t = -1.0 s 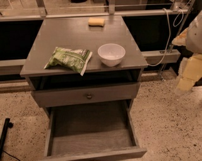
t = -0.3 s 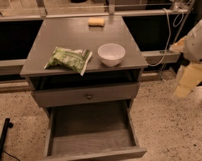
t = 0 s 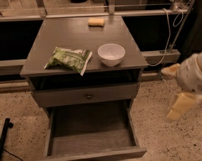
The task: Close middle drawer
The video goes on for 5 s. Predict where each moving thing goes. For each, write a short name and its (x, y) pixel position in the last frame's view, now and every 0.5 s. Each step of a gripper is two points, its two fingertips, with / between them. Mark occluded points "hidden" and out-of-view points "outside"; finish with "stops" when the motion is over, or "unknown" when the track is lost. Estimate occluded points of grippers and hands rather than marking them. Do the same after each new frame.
robot gripper: (161, 71)/(167, 120) (155, 78)/(162, 127) (140, 92)/(146, 138) (125, 110)/(131, 154) (118, 119)/(124, 160) (114, 136)/(119, 160) (114, 153)/(115, 160) (117, 160)/(116, 160) (115, 160)/(115, 160) (112, 160)/(112, 160) (109, 156)/(110, 158)

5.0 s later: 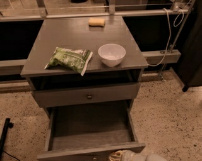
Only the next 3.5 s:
gray wooden drawer: (91, 129) (91, 126) (90, 125) (90, 121) (90, 116) (90, 112) (90, 109) (89, 106)
robot gripper: (109, 156)/(110, 158) (108, 151)/(109, 154) (108, 150)/(108, 153) (107, 144)/(107, 146) (104, 136)/(104, 138) (102, 128)/(102, 130) (101, 122)/(101, 124) (103, 117)/(103, 118)

